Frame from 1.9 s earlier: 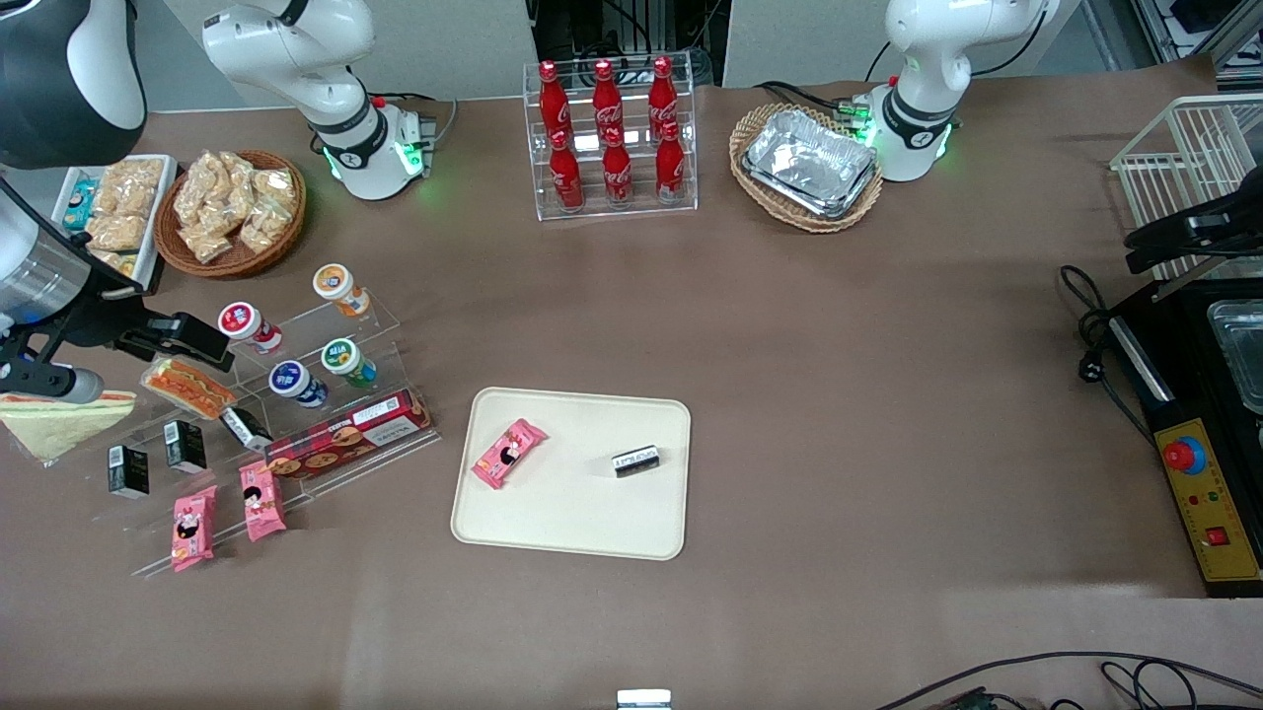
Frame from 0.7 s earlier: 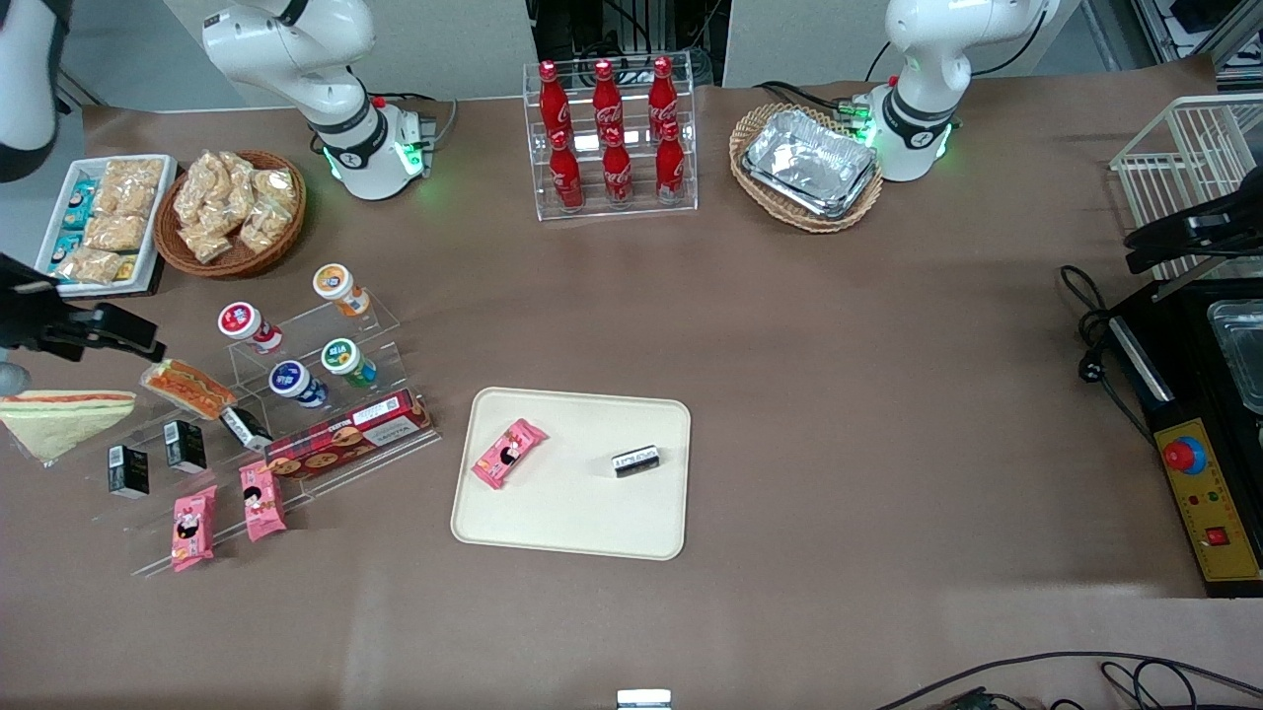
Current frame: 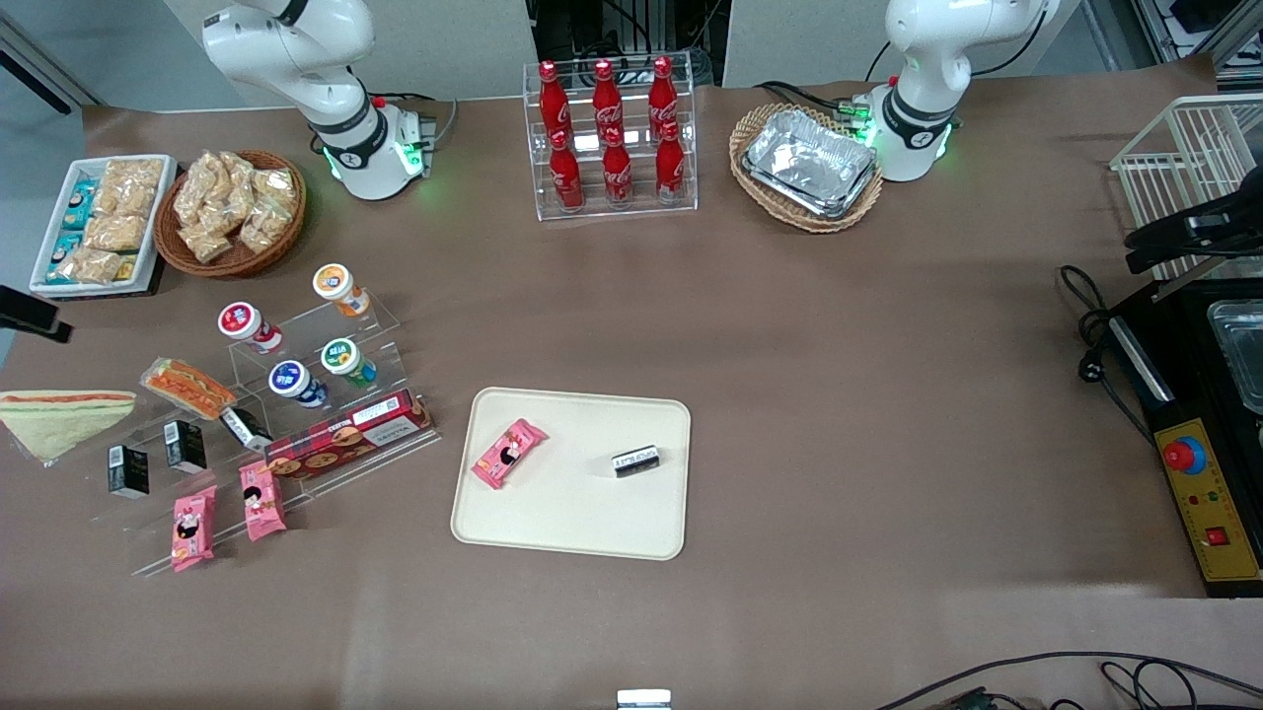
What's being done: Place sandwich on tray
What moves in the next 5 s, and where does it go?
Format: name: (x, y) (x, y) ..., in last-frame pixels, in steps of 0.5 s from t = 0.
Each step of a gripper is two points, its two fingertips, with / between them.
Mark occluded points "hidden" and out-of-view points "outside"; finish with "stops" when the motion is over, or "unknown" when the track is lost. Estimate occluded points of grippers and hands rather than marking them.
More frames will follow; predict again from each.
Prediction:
wrapped triangular sandwich: (61, 420) (61, 420) (61, 420) (61, 420) (61, 419) (61, 418) (64, 421) (77, 430) (66, 430) (47, 427) (64, 450)
gripper: outside/(71, 336) outside/(25, 356) outside outside outside/(2, 437) (3, 393)/(13, 439) (20, 395)/(30, 440) (32, 406)/(41, 439) (28, 422)/(32, 431) outside outside

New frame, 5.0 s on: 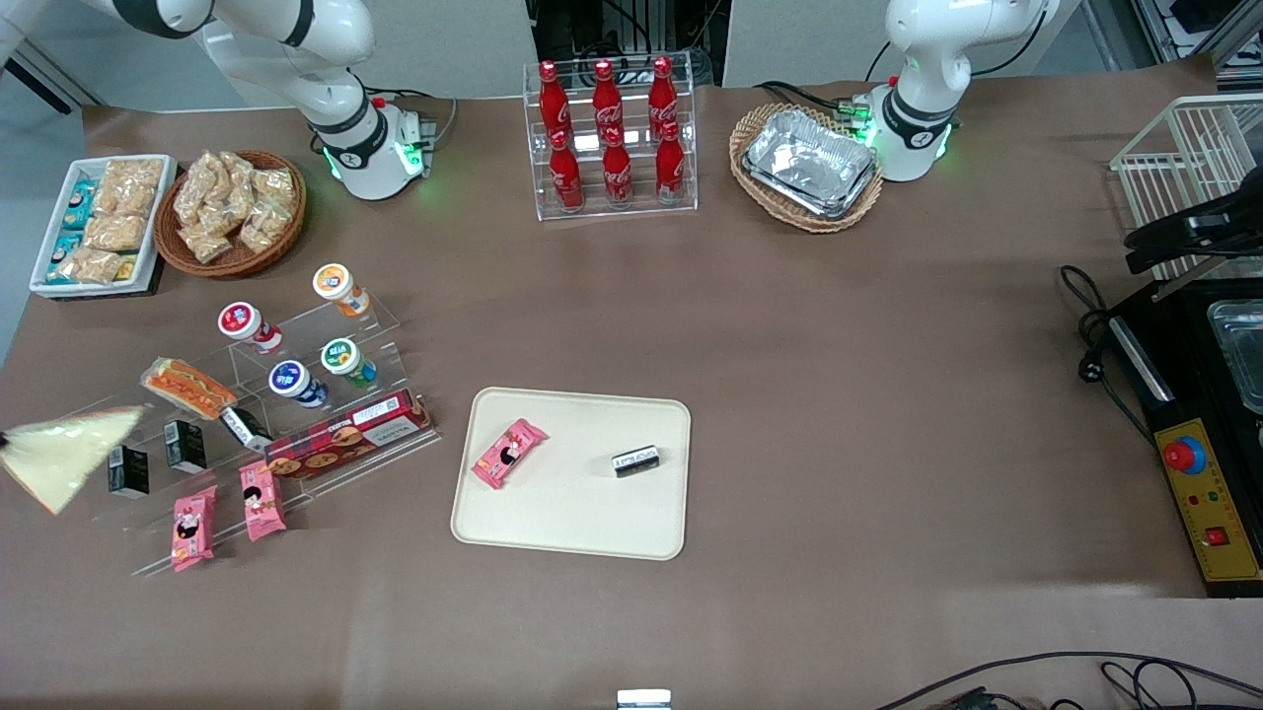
wrapped triangular sandwich: (65, 452) (203, 475) (356, 473) (488, 468) (541, 480) (534, 497) (538, 505) (541, 511) stops
gripper: (3, 444)/(3, 447) (136, 470)/(137, 474) (306, 458)/(306, 462) (471, 446)/(471, 449) (513, 460)/(513, 463) (516, 484)/(515, 486) (522, 488)/(517, 498) (517, 480)/(495, 523) (495, 488)/(468, 536) (453, 456)/(433, 523) (347, 396)/(375, 456)

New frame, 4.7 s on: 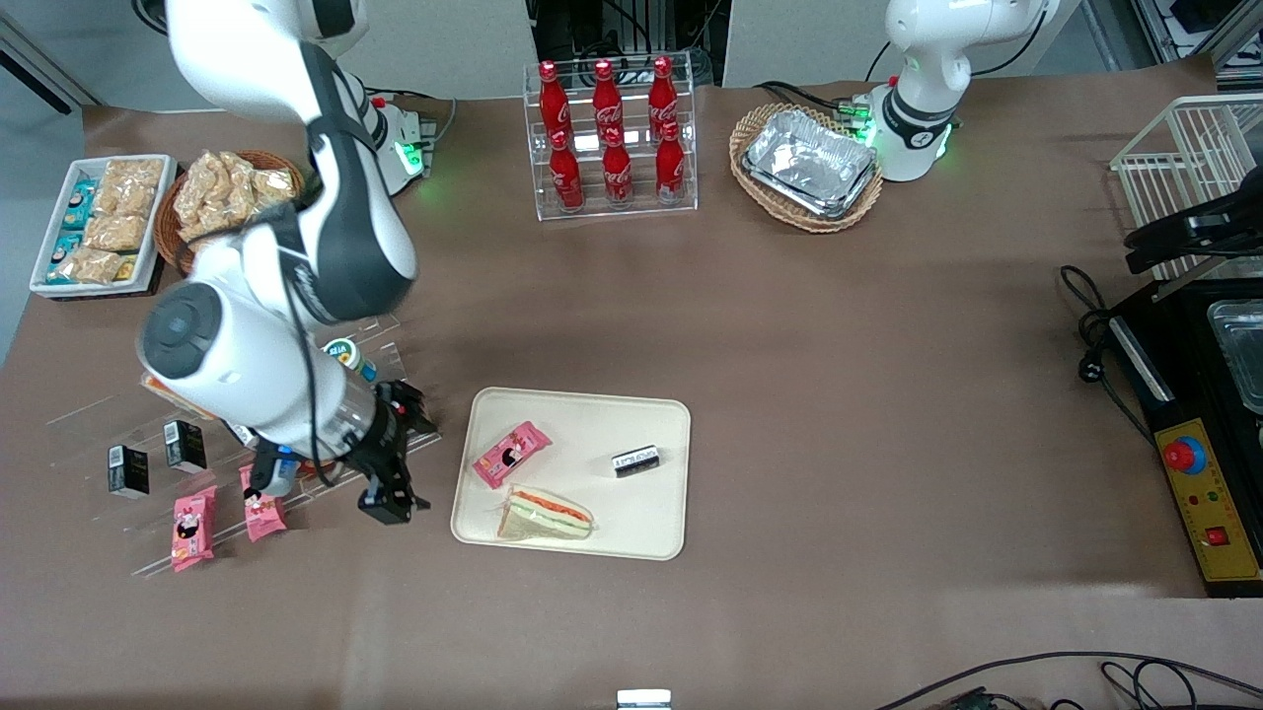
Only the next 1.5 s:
gripper: (432, 437)/(424, 506) (313, 387)/(353, 439) (215, 365)/(278, 398) (140, 347)/(209, 368)

